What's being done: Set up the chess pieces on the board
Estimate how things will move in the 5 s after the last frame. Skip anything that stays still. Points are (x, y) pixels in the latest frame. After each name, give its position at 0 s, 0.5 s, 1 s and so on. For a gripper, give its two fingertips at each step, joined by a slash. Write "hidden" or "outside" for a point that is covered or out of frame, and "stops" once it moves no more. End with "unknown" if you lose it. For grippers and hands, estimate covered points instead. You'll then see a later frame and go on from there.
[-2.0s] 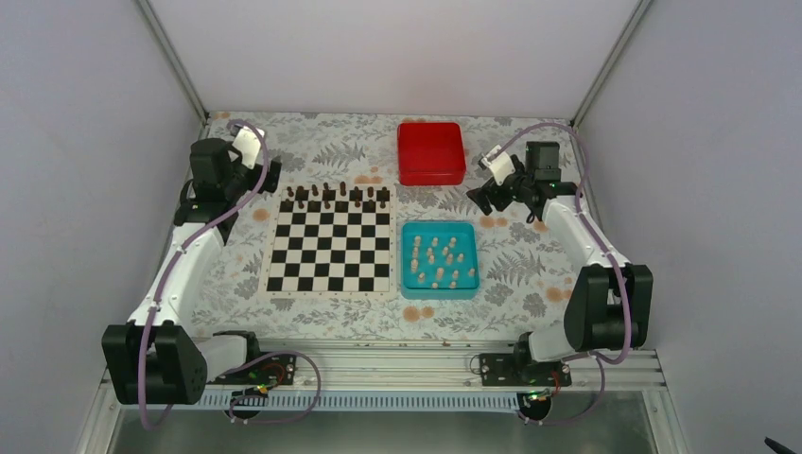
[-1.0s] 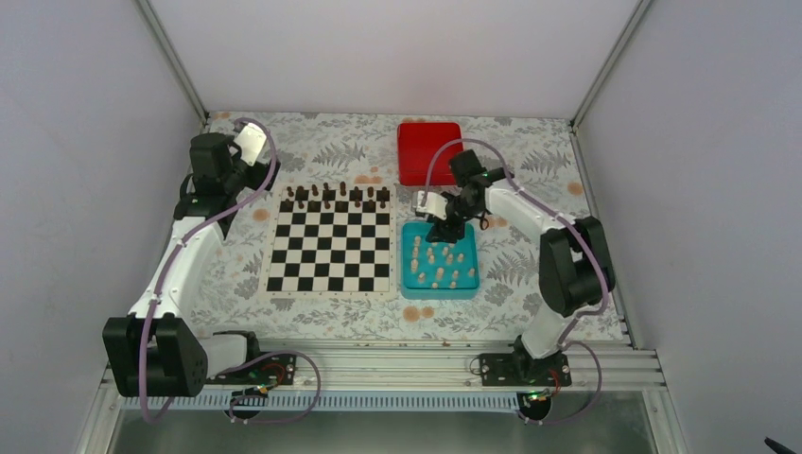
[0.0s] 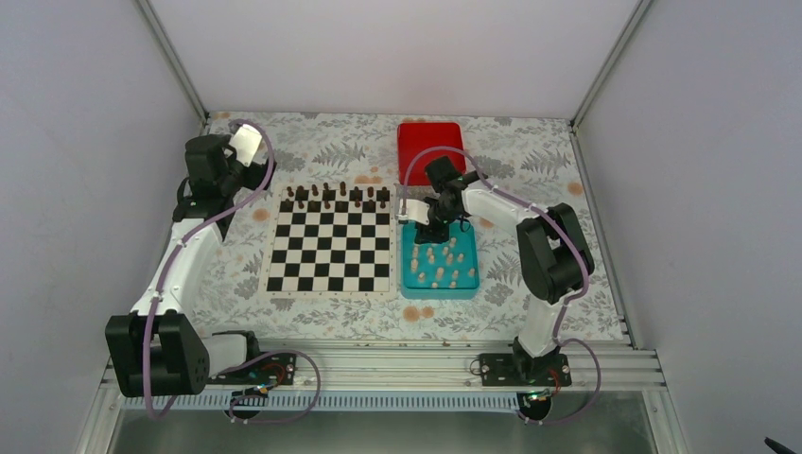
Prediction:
light wooden chess knight: (417, 241) (417, 241) hidden hidden hidden hidden (367, 285) stops
robot's right gripper: (416, 242)/(417, 228) (415, 242)/(416, 232) (417, 241)/(417, 238) (399, 221)/(399, 218) (371, 260)/(371, 257) (368, 278)/(367, 275) (368, 286)/(367, 283) (368, 286)/(367, 282) (366, 283)/(365, 279) (367, 282)/(366, 279) (370, 290)/(365, 269)

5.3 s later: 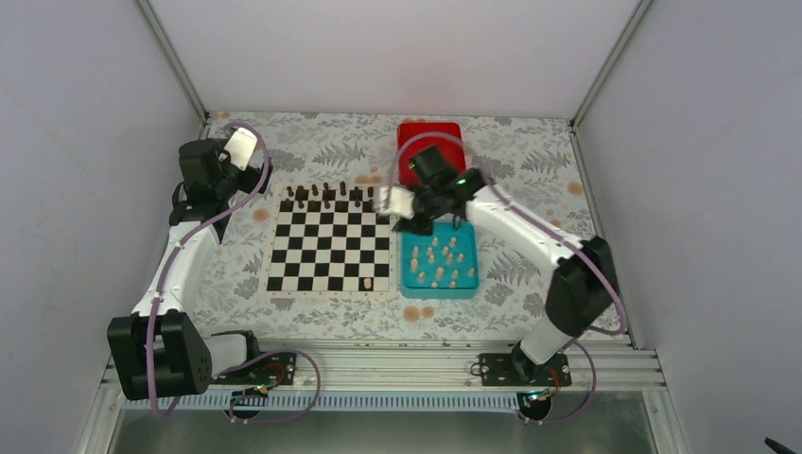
light wooden chess bishop: (415, 252) (415, 252) (415, 252) (415, 252) hidden hidden hidden hidden hidden (351, 285) (351, 285)
robot's right gripper: (394, 231)/(395, 214) (421, 234)/(423, 221) (416, 246)/(418, 234) (413, 253)/(413, 241) (415, 250)/(415, 246) (378, 235)/(378, 230) (355, 272)/(354, 268) (349, 288)/(348, 284) (347, 286)/(346, 282) stops

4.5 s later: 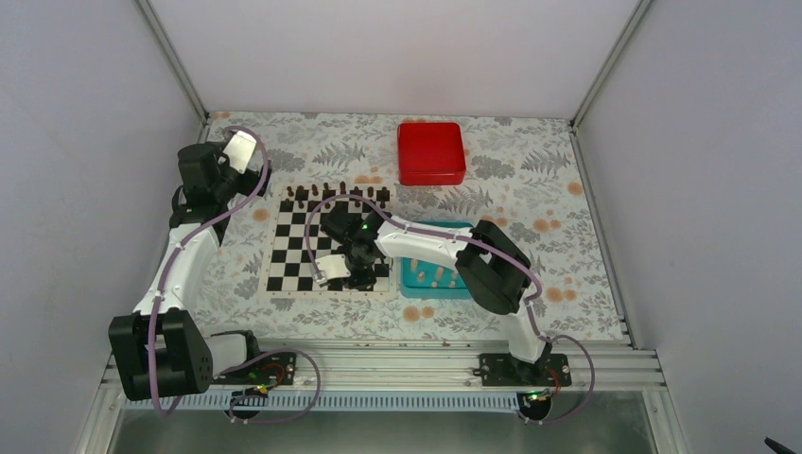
robot's right gripper: (347, 285)/(346, 281) (348, 282)/(347, 278) (350, 285)/(347, 274) (358, 258)/(356, 240) (412, 246)/(413, 230) (414, 264)/(415, 248) (411, 262)/(412, 254) (410, 243)/(411, 237) (356, 243)/(355, 237) (333, 275)/(331, 269) (329, 278)/(328, 273)

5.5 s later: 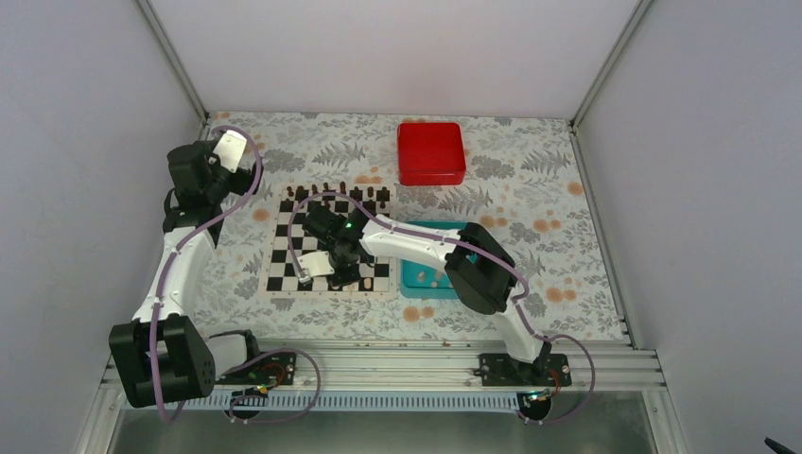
robot's left gripper: (218, 142)/(260, 159) (221, 143)/(261, 160) (221, 143)/(261, 160) (221, 143)/(262, 160) (221, 143)/(262, 160) (221, 143)/(262, 160) (221, 143)/(262, 160) (221, 143)/(262, 160) (221, 143)/(262, 160) (221, 144)/(262, 160) (196, 147)/(239, 161)
robot's right gripper: (332, 282)/(330, 277) (335, 289)/(329, 270) (388, 208)/(391, 189) (433, 247)/(436, 232) (443, 249)/(446, 237) (448, 248)/(452, 234) (449, 260)/(452, 247) (448, 260)/(451, 249) (449, 258)/(450, 253) (427, 213)/(428, 208) (324, 233)/(323, 228)

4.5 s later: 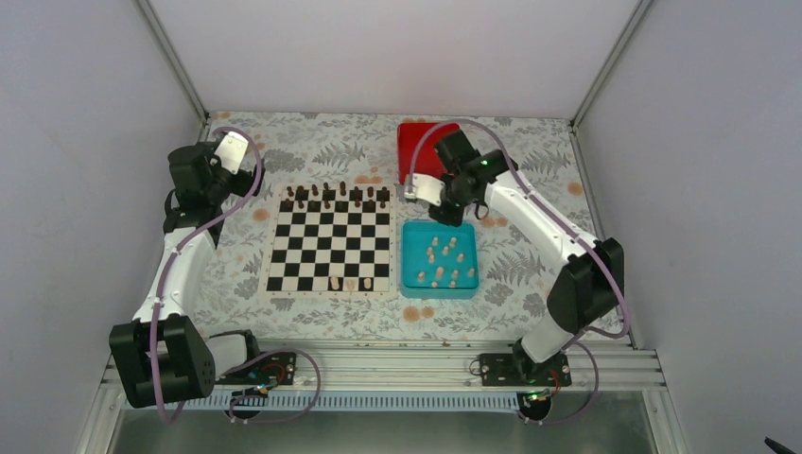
robot's left gripper: (221, 143)/(262, 160) (198, 146)/(241, 160) (176, 157)/(221, 169) (179, 163)/(223, 175) (181, 164)/(224, 176) (183, 164)/(226, 177) (179, 140)/(223, 156) (382, 133)/(397, 173) (434, 198)/(434, 234) (437, 221)/(435, 249) (442, 244)/(438, 268)
robot's right gripper: (431, 216)/(432, 211) (326, 229)/(325, 225) (309, 271)/(308, 267) (305, 279)/(304, 275) (304, 281)/(303, 277) (307, 287)/(303, 276) (309, 264)/(303, 239) (467, 197)/(490, 164) (493, 220)/(520, 197) stops

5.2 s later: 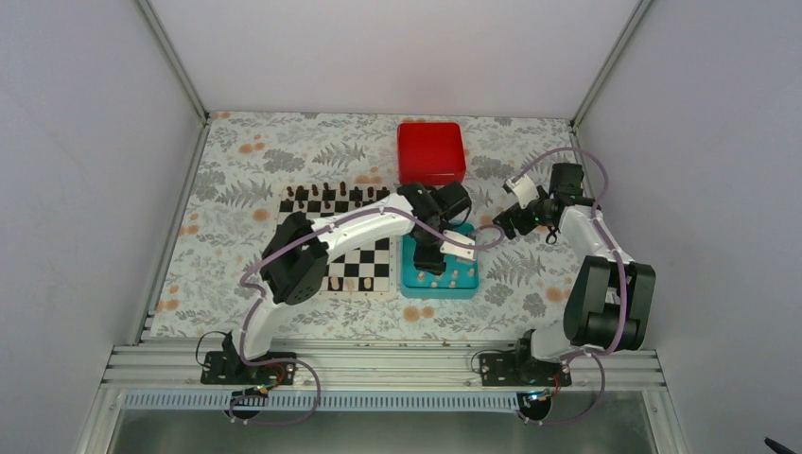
robot's left gripper: (443, 252)/(439, 275) (444, 260)/(440, 278) (441, 268)/(439, 279) (440, 270)/(439, 274) (431, 242)/(430, 247) (332, 244)/(333, 248) (316, 268)/(318, 272) (321, 279)/(322, 283) stops

